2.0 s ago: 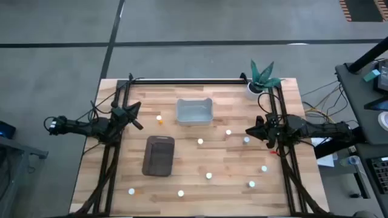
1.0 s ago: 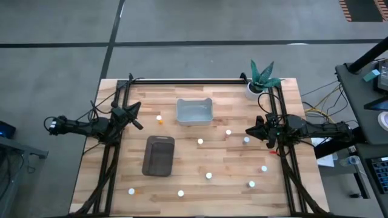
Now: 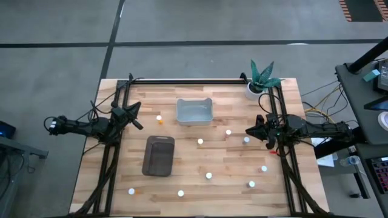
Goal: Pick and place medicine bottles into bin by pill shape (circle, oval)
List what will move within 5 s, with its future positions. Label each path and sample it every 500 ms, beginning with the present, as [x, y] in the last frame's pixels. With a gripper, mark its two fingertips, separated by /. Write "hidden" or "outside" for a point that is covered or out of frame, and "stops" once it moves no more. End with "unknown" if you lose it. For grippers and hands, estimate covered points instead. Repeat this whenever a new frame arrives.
robot's left gripper: [141, 103]/[141, 103] [141, 103]/[141, 103] [144, 106]/[144, 106] [148, 110]/[148, 110] [155, 115]/[155, 115] [171, 123]/[171, 123] [166, 131]/[166, 131] [157, 118]/[157, 118] [155, 116]/[158, 117] stops
robot's right gripper: [245, 133]/[245, 132] [245, 133]/[245, 132] [246, 132]/[246, 130] [247, 131]/[246, 129] [247, 120]/[247, 118] [250, 115]/[250, 113] [254, 112]/[254, 109] stops

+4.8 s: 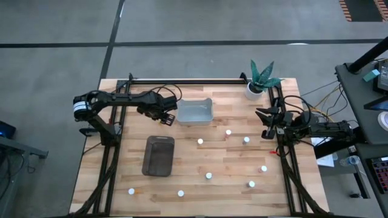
robot's left gripper: [155, 115]/[161, 119] [155, 115]/[161, 118] [157, 116]/[160, 117] [159, 111]/[162, 113] [165, 128]/[169, 131] [161, 140]/[164, 143] [151, 143]/[155, 145] stops

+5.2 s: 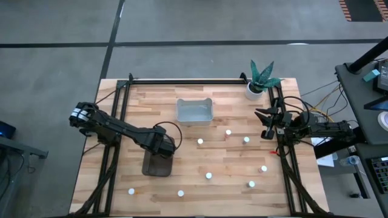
robot's left gripper: [152, 142]/[157, 145] [151, 139]/[158, 144] [180, 137]/[182, 145] [190, 140]/[190, 150] [179, 127]/[180, 138] [168, 113]/[172, 122] [170, 116]/[174, 125] [167, 113]/[171, 122] stops
robot's right gripper: [251, 113]/[252, 111] [251, 113]/[252, 111] [251, 113]/[252, 111] [246, 117]/[246, 115] [241, 118]/[241, 116] [233, 117]/[234, 114] [215, 122]/[215, 119] [205, 131]/[205, 129] [208, 152]/[208, 150] [210, 173]/[209, 171] [209, 178]/[208, 170]

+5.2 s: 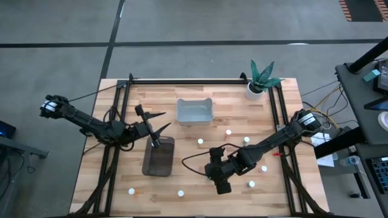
robot's right gripper: [209, 180]/[207, 169] [209, 181]/[207, 170] [207, 180]/[206, 172] [207, 179]/[206, 174] [205, 168]/[204, 163] [194, 126]/[195, 121] [186, 108]/[186, 104] [184, 105]/[184, 101] [185, 107]/[186, 103] [185, 107]/[186, 101] [193, 115]/[193, 110]

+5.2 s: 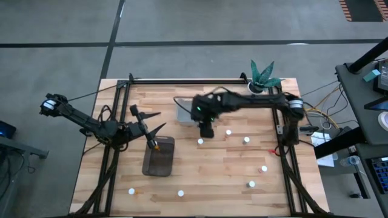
robot's left gripper: [161, 113]/[166, 122] [161, 112]/[165, 121] [168, 118]/[171, 126] [180, 123]/[184, 131] [181, 129]/[187, 134] [158, 178]/[164, 181] [129, 189]/[137, 192] [127, 191]/[137, 194] [125, 191]/[134, 194] [127, 191]/[133, 193] [128, 194]/[132, 196]
robot's right gripper: [197, 126]/[197, 121] [209, 142]/[208, 140] [217, 140]/[216, 138] [225, 138]/[224, 136] stops

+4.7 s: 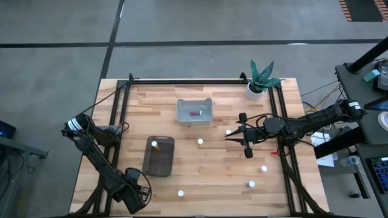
robot's left gripper: [128, 191]/[133, 192] [136, 196]/[140, 198] [169, 170]/[172, 173] [169, 145]/[171, 148] [162, 140]/[165, 143] [163, 141]/[165, 144] [163, 142]/[165, 145] [163, 142]/[165, 145] [163, 142]/[166, 146] [163, 141]/[166, 146] [173, 141]/[175, 146]

